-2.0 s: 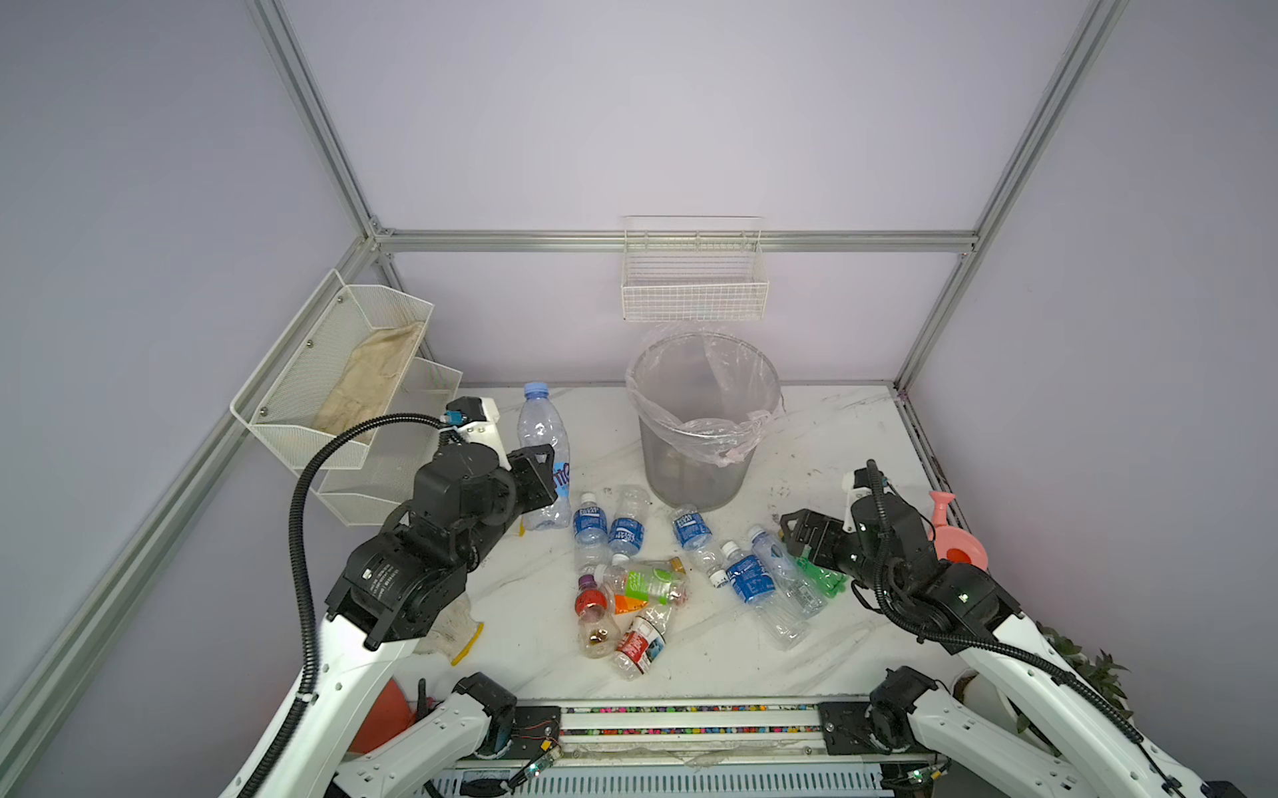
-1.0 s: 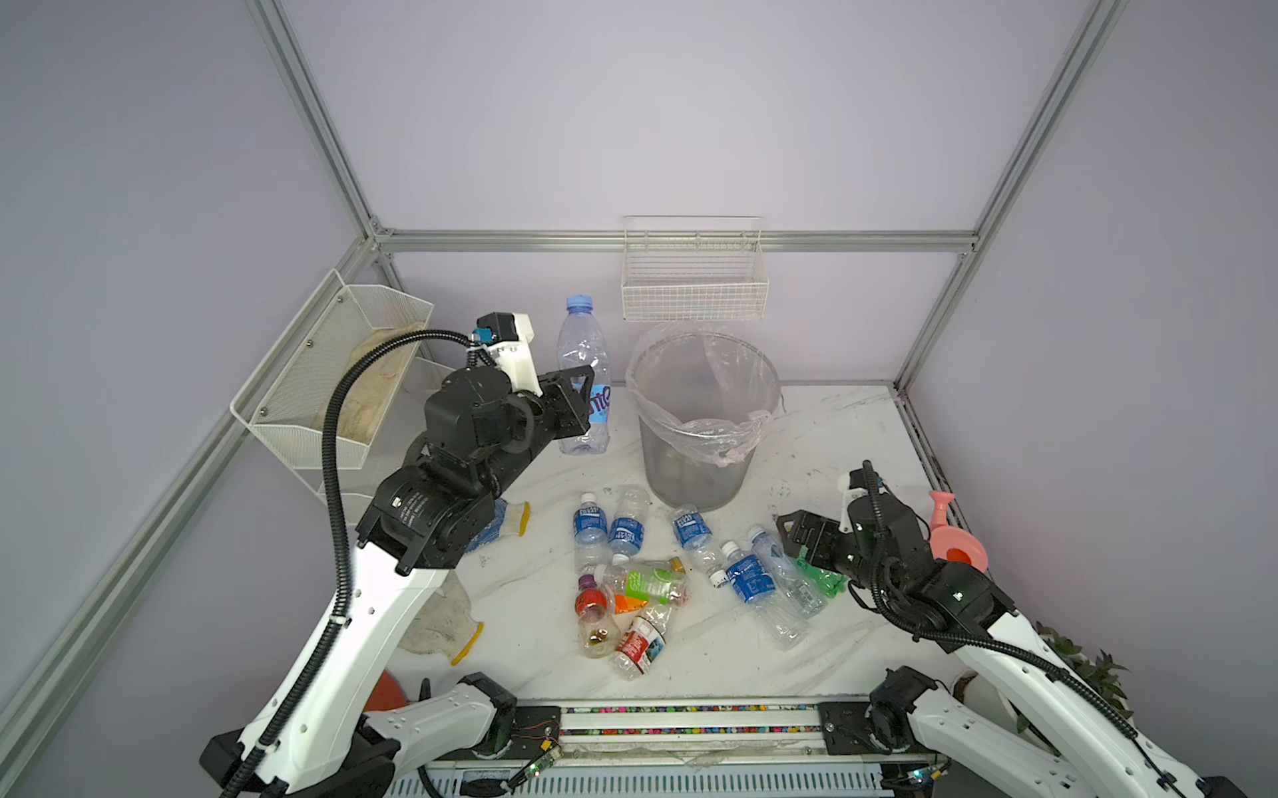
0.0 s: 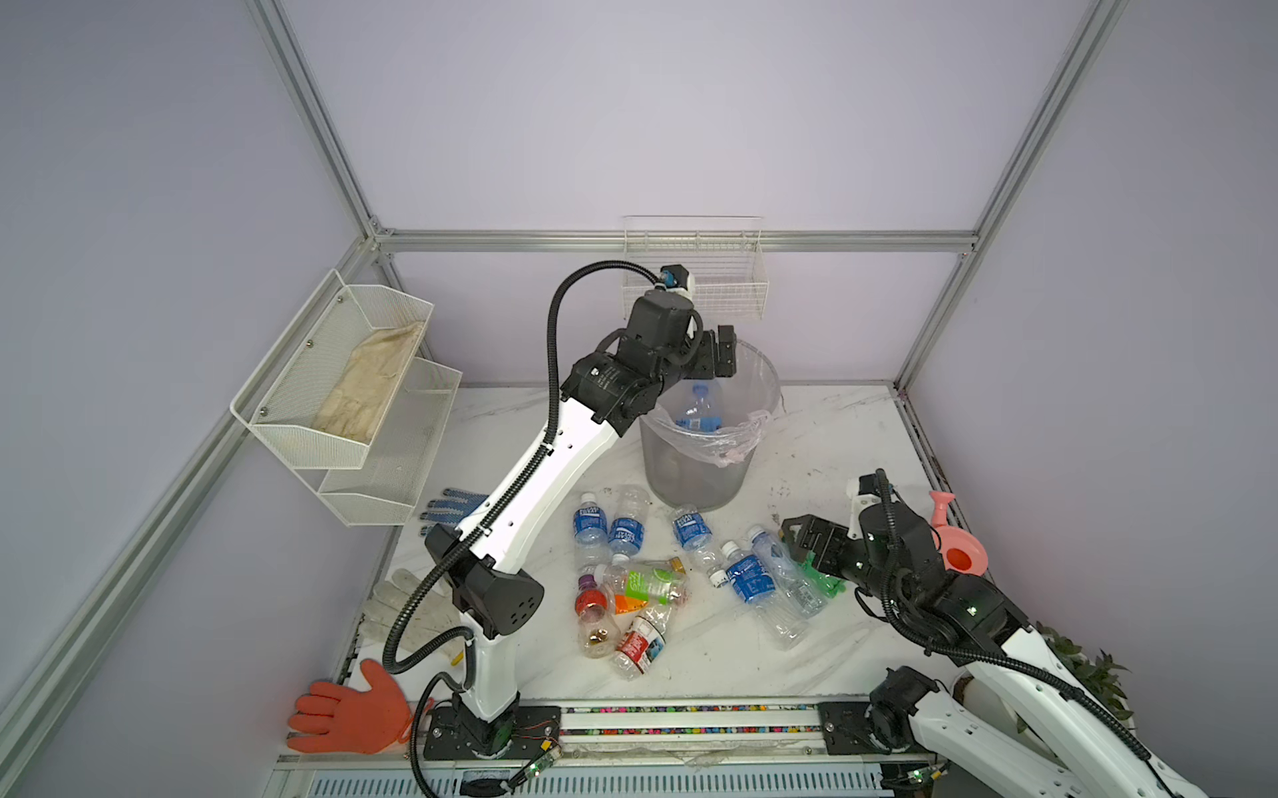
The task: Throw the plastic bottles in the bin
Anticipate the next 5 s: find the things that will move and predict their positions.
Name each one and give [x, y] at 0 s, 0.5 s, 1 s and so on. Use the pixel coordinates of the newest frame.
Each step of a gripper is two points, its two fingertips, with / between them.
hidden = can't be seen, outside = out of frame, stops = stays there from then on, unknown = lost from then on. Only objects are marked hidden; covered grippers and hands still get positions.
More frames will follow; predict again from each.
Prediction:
clear bottle with blue cap: [701, 417] [695, 442] stops
robot's left gripper: [677, 337]/[736, 336] [668, 313]/[739, 320] [669, 350]/[740, 367] [635, 393]/[703, 410] [597, 462]/[659, 474] [566, 512]/[624, 518] [557, 532]/[614, 535] [556, 541]/[611, 543] [554, 549]/[608, 550] stops
robot's right gripper: [784, 524]/[830, 539] [784, 525]/[830, 540] [776, 530]/[823, 544] [766, 537]/[813, 548] [746, 539]/[793, 546] [708, 543]/[756, 540] [688, 554]/[734, 546] [681, 552]/[724, 543] [675, 550]/[715, 540] [683, 549]/[710, 541] [671, 544]/[697, 534]

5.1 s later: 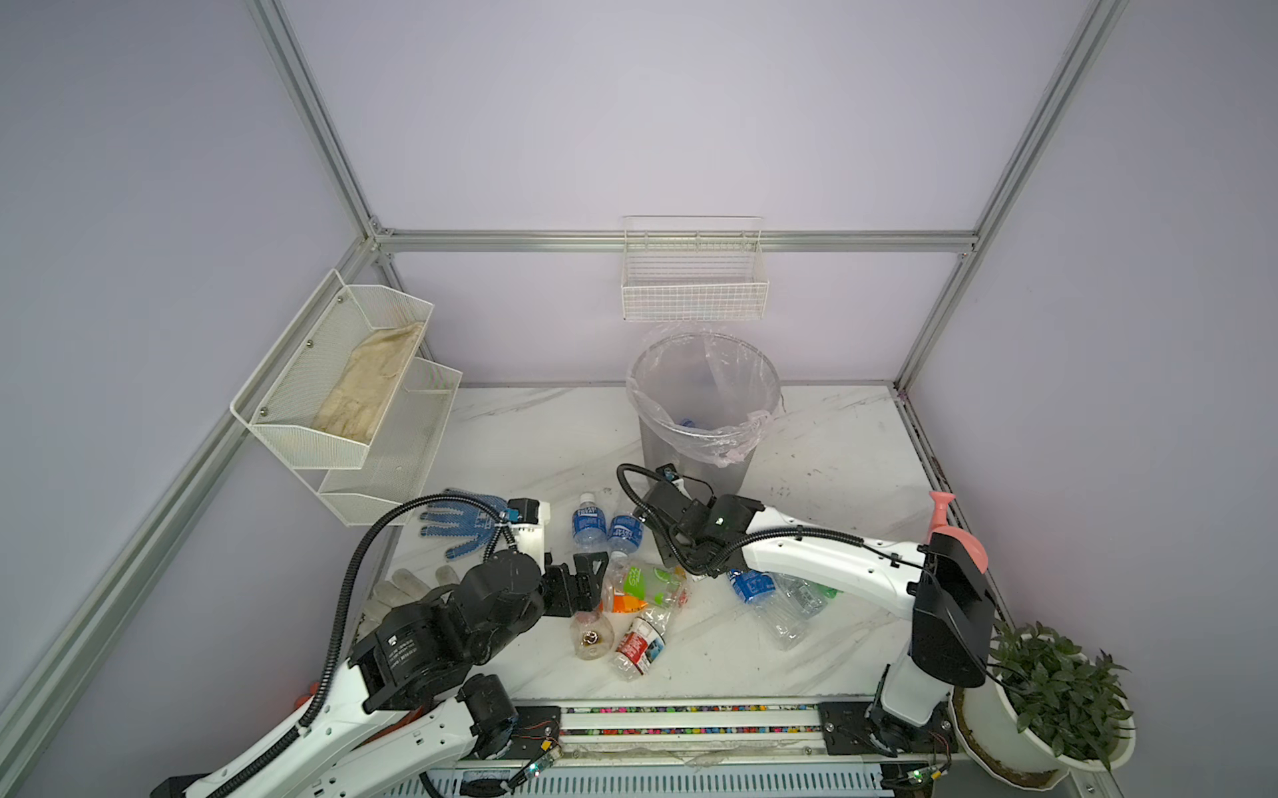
small blue-label bottle: hidden hidden [705, 429] [721, 411] [732, 393] [727, 365] [703, 393] [690, 423] stops
robot's left gripper: [555, 557]/[608, 557] [557, 559]/[610, 559] [560, 563]/[612, 564] [567, 566]/[620, 568] [572, 567]/[625, 571] [572, 570]/[625, 574] [572, 576]/[625, 580] [580, 580]/[634, 586] [599, 584]/[654, 578] [612, 597]/[651, 559] [611, 615]/[644, 568]
robot's right gripper: [665, 537]/[692, 527] [634, 514]/[664, 502] [656, 463]/[691, 452] [700, 433]/[737, 425] [722, 401]/[756, 397] [710, 376]/[743, 373] [676, 360]/[733, 354] [710, 380]/[769, 375] [711, 406]/[768, 400] stops

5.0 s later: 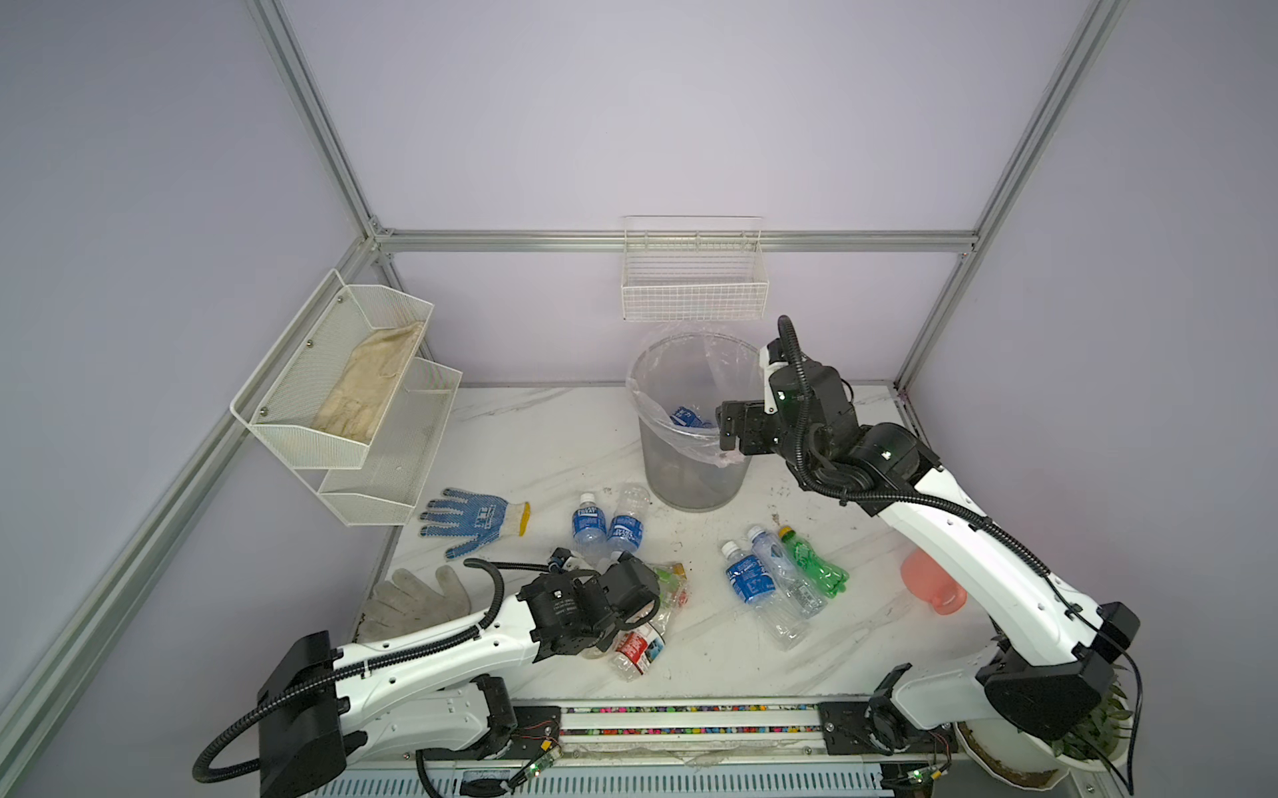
robot's left gripper: [611, 615]/[644, 569] [617, 611]/[649, 563] [629, 610]/[660, 564] [643, 599]/[658, 576] [647, 585]/[662, 566] [646, 549]/[664, 534] [648, 504]/[671, 493] [650, 456]/[676, 450] [666, 419]/[694, 418] [679, 398]/[708, 399] [687, 382]/[716, 384]
robot's right gripper: [717, 412]/[774, 409] [718, 419]/[775, 415] [722, 421]/[779, 417] [725, 423]/[782, 419] [731, 424]/[788, 422] [736, 438]/[792, 436] [745, 460]/[801, 460] [756, 495]/[811, 496] [761, 517]/[814, 520] stops

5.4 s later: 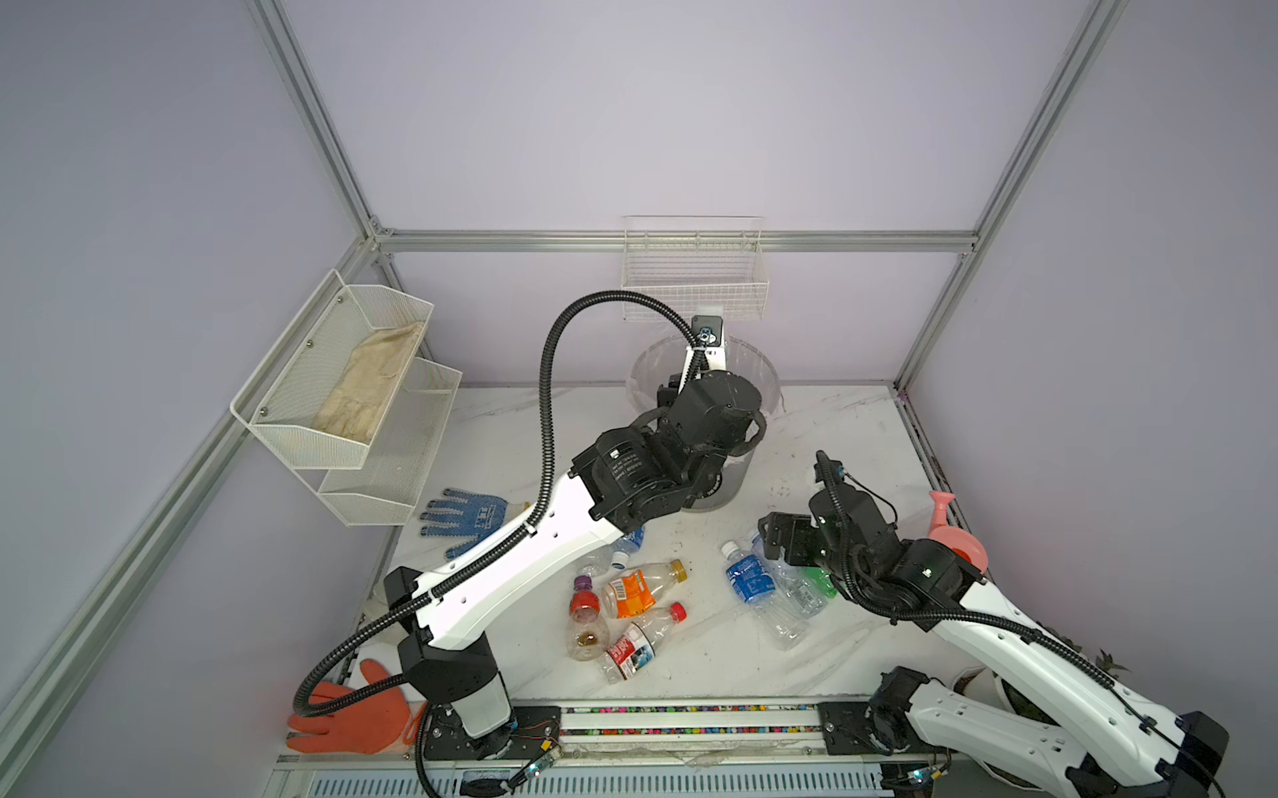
large blue-label bottle with white cap: [763, 595] [763, 595] [763, 595] [763, 595] [763, 595] [763, 595] hidden hidden hidden hidden [729, 600]
robot's left gripper: [695, 372]/[724, 374] [677, 347]/[719, 346] [664, 350]/[731, 350] [657, 379]/[722, 382] [631, 403]/[694, 407] [622, 436]/[683, 443] [598, 465]/[657, 471] [588, 486]/[645, 489] [584, 496]/[641, 498] stops
robot's right gripper: [760, 523]/[812, 527] [761, 522]/[813, 527] [762, 524]/[814, 528] [756, 533]/[807, 537] [751, 560]/[801, 564] [726, 585]/[777, 584] [726, 592]/[777, 591] [725, 600]/[776, 598] [723, 598]/[756, 595] [715, 594]/[740, 592] [712, 596]/[725, 596]

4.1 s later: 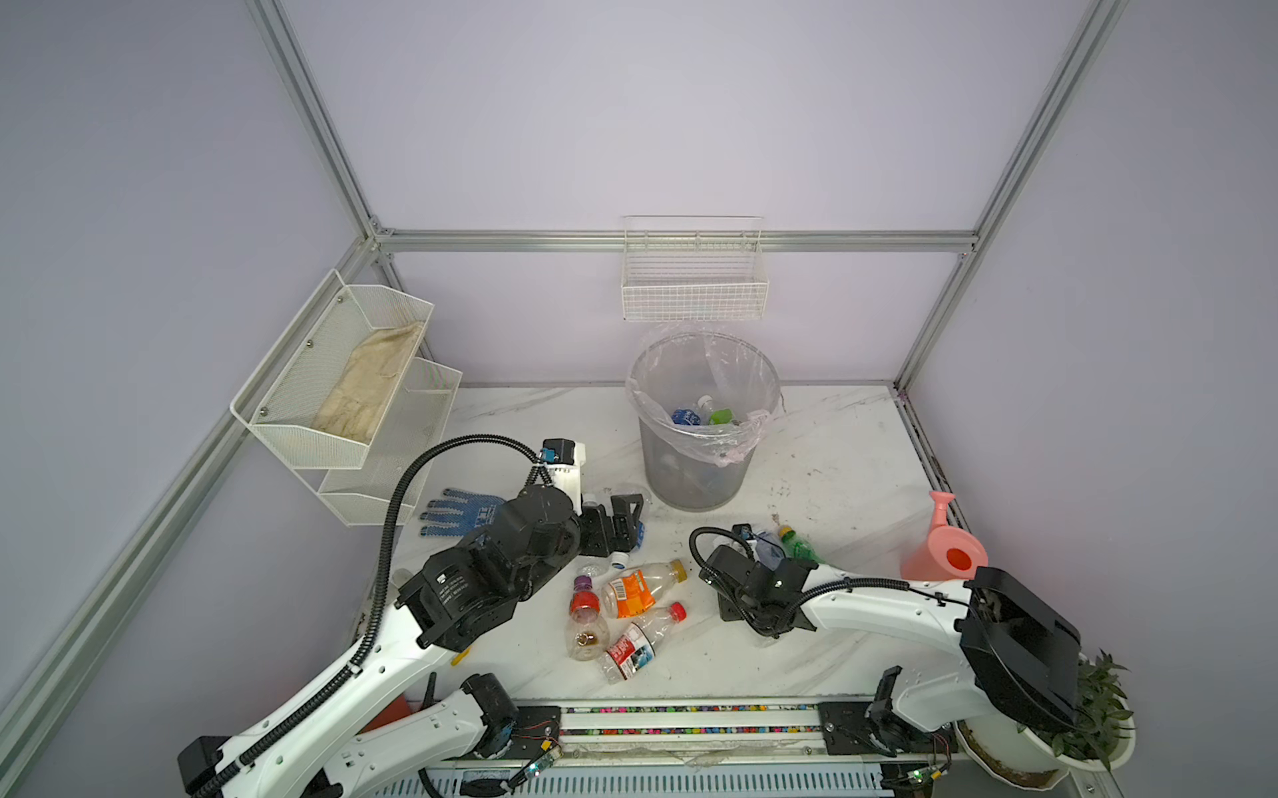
large blue-label bottle with white cap: hidden hidden [729, 600] [732, 597] [740, 597] [736, 586] [722, 557] [718, 510] [738, 454] [740, 421] [738, 371]
robot's left gripper: [584, 497]/[641, 499] [581, 500]/[637, 501] [580, 502]/[636, 503] [580, 502]/[636, 503] [577, 505]/[633, 506] [576, 506]/[632, 507] [573, 516]/[628, 515] [570, 524]/[625, 522] [568, 531]/[622, 530] [572, 540]/[624, 538] [577, 563]/[625, 562]
robot's right gripper: [723, 597]/[751, 594] [713, 595]/[737, 593] [711, 596]/[725, 595] [710, 592]/[730, 591] [723, 592]/[737, 591] [725, 580]/[737, 580] [712, 553]/[723, 553] [706, 506]/[716, 505] [732, 454]/[743, 453] [744, 413]/[756, 412] [732, 375]/[745, 375]

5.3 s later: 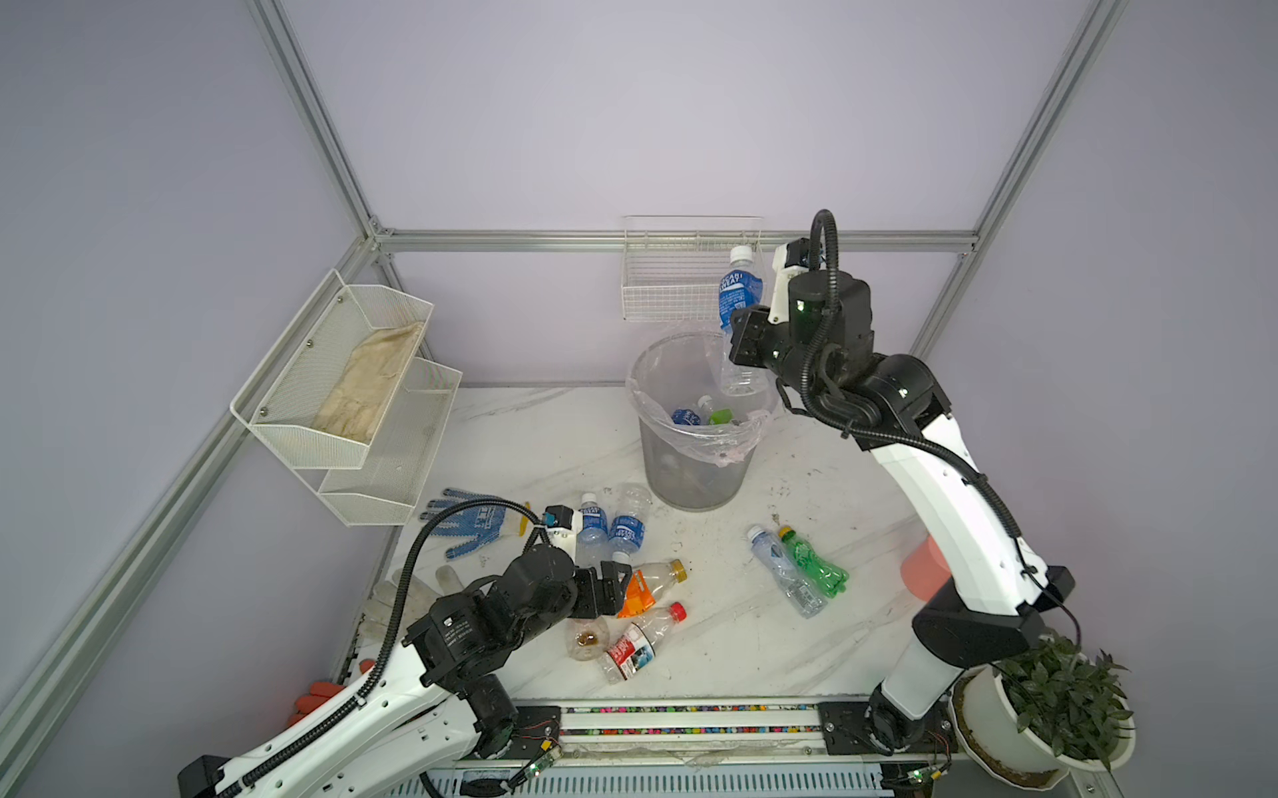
large blue-label bottle with white cap: [739, 321] [703, 374] hidden hidden hidden hidden hidden hidden hidden hidden hidden
red-capped bottle with red-white label: [641, 642] [641, 642] [641, 642] [641, 642] [643, 643] [655, 644] [672, 640] [681, 613] [678, 585] [673, 558] [667, 531]
robot's left gripper: [582, 570]/[630, 570] [591, 581]/[641, 585] [601, 596]/[652, 604] [608, 613]/[658, 628] [614, 631]/[660, 654] [639, 643]/[672, 667] [652, 644]/[670, 659] [673, 614]/[692, 629] [684, 583]/[703, 598] [683, 551]/[703, 566] [671, 524]/[692, 539]
robot's right gripper: [730, 317]/[742, 318] [694, 352]/[747, 356] [719, 350]/[773, 355] [727, 375]/[781, 379] [728, 394]/[780, 398] [739, 399]/[790, 403] [743, 409]/[795, 413] [752, 421]/[804, 425] [768, 441]/[820, 447] [758, 461]/[802, 467] [746, 490]/[788, 495]

